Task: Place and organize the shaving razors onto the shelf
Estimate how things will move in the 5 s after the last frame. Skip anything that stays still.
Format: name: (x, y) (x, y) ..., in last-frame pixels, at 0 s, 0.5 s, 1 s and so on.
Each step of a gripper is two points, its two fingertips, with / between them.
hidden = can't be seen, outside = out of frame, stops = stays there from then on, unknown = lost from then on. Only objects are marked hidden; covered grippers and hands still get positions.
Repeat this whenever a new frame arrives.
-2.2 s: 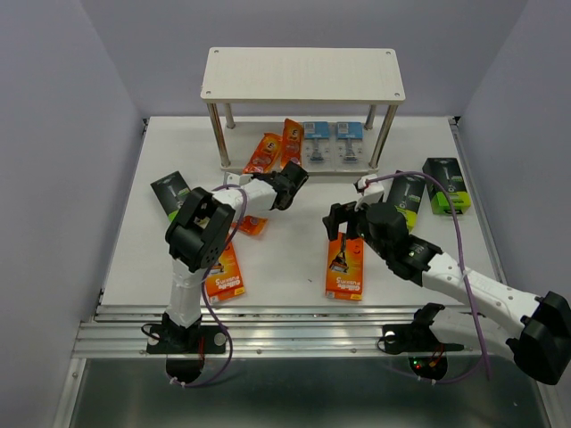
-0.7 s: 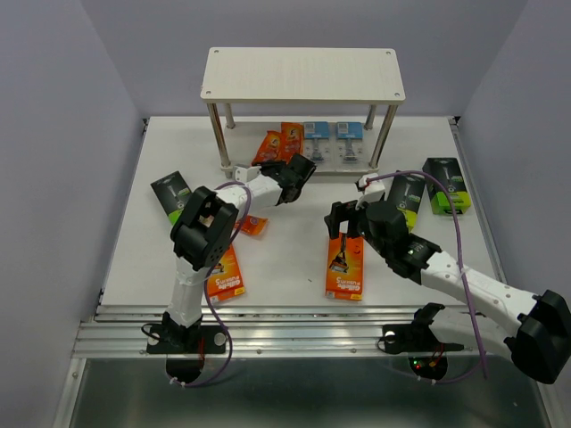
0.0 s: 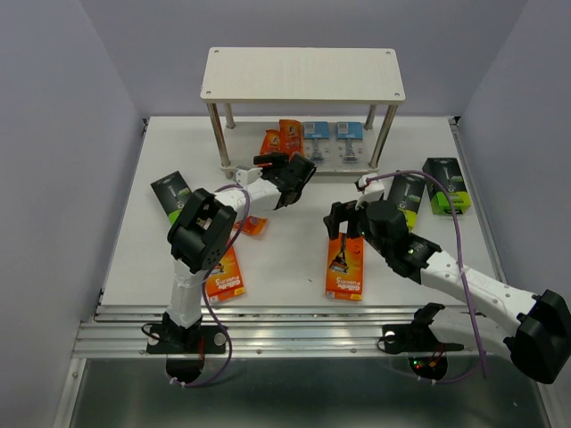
robot's left gripper: (273, 173)/(274, 153) (263, 169)/(265, 141) (213, 183)/(227, 157) (244, 186)/(262, 174) (252, 171)/(266, 160) (255, 164)/(263, 156) (262, 163)/(262, 162) (260, 168)/(260, 168) (263, 161)/(263, 161) (266, 154)/(266, 154) (260, 164)/(267, 152)
robot's right gripper: (325, 217)/(353, 209) (318, 225)/(343, 213) (311, 229)/(333, 212) (307, 228)/(330, 212) (310, 227)/(335, 212) (312, 225)/(337, 210) (315, 221)/(341, 207) stops

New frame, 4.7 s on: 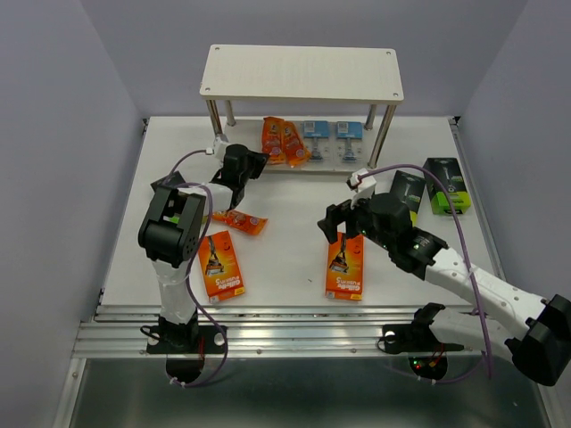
orange razor pouch: (237, 220) (237, 220) (237, 220) (234, 217) (237, 194) (240, 154) (244, 132) (247, 135) (241, 145) stops
robot's left gripper: (267, 155)/(267, 155) (253, 160)/(264, 142) (202, 213)/(219, 192) (190, 244)/(207, 221) (185, 243)/(202, 219) (189, 244)/(205, 220) (194, 247)/(208, 222) (193, 246)/(207, 221) (194, 247)/(207, 221) (192, 242)/(204, 216) (220, 228)/(238, 209)
robot's right gripper: (318, 221)/(344, 206) (313, 228)/(337, 211) (257, 249)/(268, 222) (239, 242)/(249, 218) (251, 220)/(254, 216) (240, 165)/(244, 163) (244, 150)/(250, 149) (243, 146)/(252, 145) (234, 155)/(256, 151) (256, 177)/(281, 166) (330, 221)/(361, 217)

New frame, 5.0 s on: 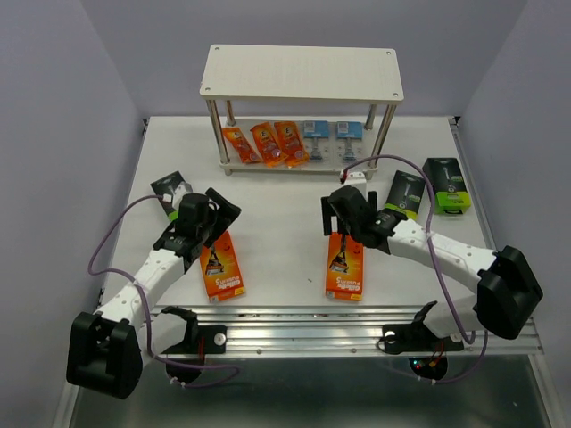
black and green razor box: (403, 202) (402, 201) (403, 200) (397, 199) (360, 198) (307, 209) (294, 215) (289, 217) (275, 184) (257, 120) (247, 41)
robot's left gripper: (220, 228)/(238, 209) (225, 227)/(245, 210) (225, 228)/(245, 211) (227, 227)/(247, 210) (258, 223)/(275, 210) (274, 232)/(291, 220) (278, 232)/(297, 220) (281, 240)/(294, 235) (278, 223)/(293, 218) (245, 139)/(263, 135) (240, 72)/(254, 70)
robot's right gripper: (330, 222)/(361, 217) (376, 235)/(400, 227) (384, 231)/(397, 225) (393, 224)/(393, 224) (348, 219)/(348, 219) (302, 242)/(302, 242) (291, 253)/(291, 253) (288, 254)/(288, 254) (281, 265)/(297, 237) (314, 237)/(335, 204) (313, 216)/(344, 195)

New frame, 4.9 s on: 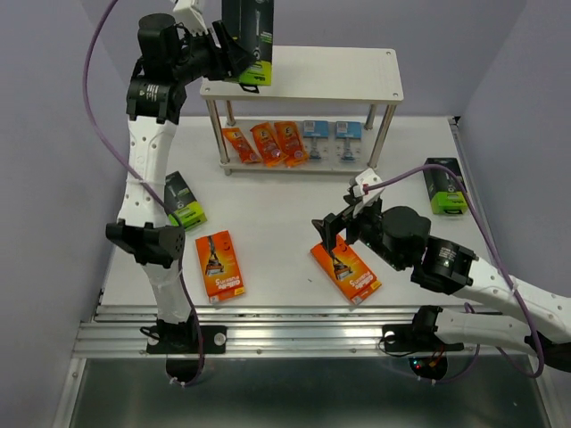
black and green razor box: (248, 37) (244, 53) (236, 62) stops
black and green razor box: (446, 185) (446, 185) (446, 185) (446, 185) (446, 185) (446, 185) (446, 185) (441, 190) (436, 195) (401, 208) (362, 214)
robot's left gripper: (237, 57)/(253, 56) (235, 73)/(247, 70) (217, 72)/(239, 65) (202, 68)/(228, 62) (172, 75)/(203, 66) (201, 168)/(225, 156) (191, 178)/(216, 165) (189, 181)/(214, 167) (202, 196)/(223, 182) (255, 228)/(269, 214) (316, 230)/(331, 213)
robot's right gripper: (312, 217)/(343, 195) (315, 212)/(347, 194) (315, 211)/(347, 194) (319, 200)/(354, 188) (439, 171)/(468, 188) (452, 213)/(466, 235) (453, 212)/(462, 228) (455, 210)/(460, 218) (450, 213)/(450, 213) (420, 219)/(420, 219) (390, 226)/(390, 226)

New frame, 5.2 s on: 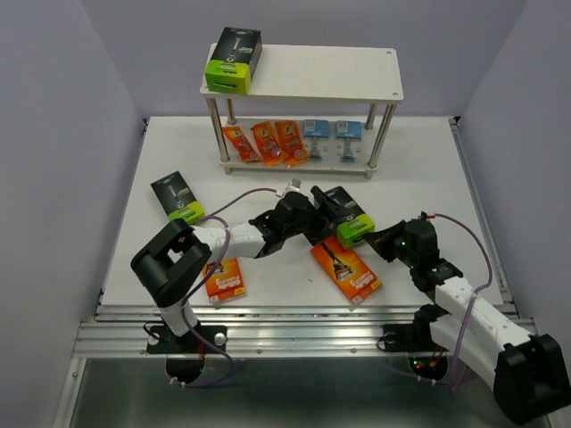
black and green razor box: (346, 217) (324, 212) (301, 213) (284, 221) (277, 219) (293, 158) (312, 83) (308, 56) (310, 59) (295, 63) (285, 68)
robot's left gripper: (334, 230)/(349, 211) (314, 230)/(327, 210) (294, 240)/(306, 219) (287, 245)/(296, 223) (273, 242)/(279, 229) (270, 195)/(283, 192) (297, 77)/(318, 77) (289, 80)/(308, 79) (287, 76)/(305, 74) (258, 68)/(289, 62) (259, 61)/(291, 57)
robot's right gripper: (363, 235)/(363, 235) (342, 226)/(342, 226) (318, 222)/(318, 222) (297, 239)/(297, 239) (288, 242)/(296, 248) (340, 203)/(359, 197) (368, 187)/(399, 189) (377, 184)/(410, 191) (378, 188)/(410, 195) (374, 188)/(406, 196) (337, 179)/(372, 177)

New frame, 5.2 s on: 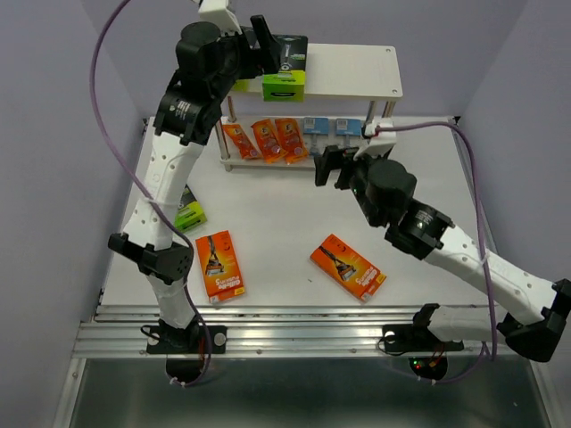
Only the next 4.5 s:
black and green razor box: (285, 68) (285, 68) (285, 66) (282, 65) (277, 62) stops
robot's left gripper: (243, 47)/(278, 44) (185, 45)/(217, 40) (196, 64)/(225, 59) (211, 58)/(228, 55) (217, 58)/(228, 56) (212, 64)/(235, 58) (175, 74)/(202, 62) (166, 194)/(185, 171) (189, 238)/(199, 213) (191, 249)/(198, 224)
robot's right gripper: (318, 152)/(354, 148) (293, 107)/(321, 89) (284, 101)/(308, 83) (280, 100)/(302, 79) (274, 98)/(293, 75) (273, 96)/(293, 72) (290, 103)/(314, 81) (325, 152)/(352, 133) (325, 174)/(351, 163) (325, 175)/(351, 165)

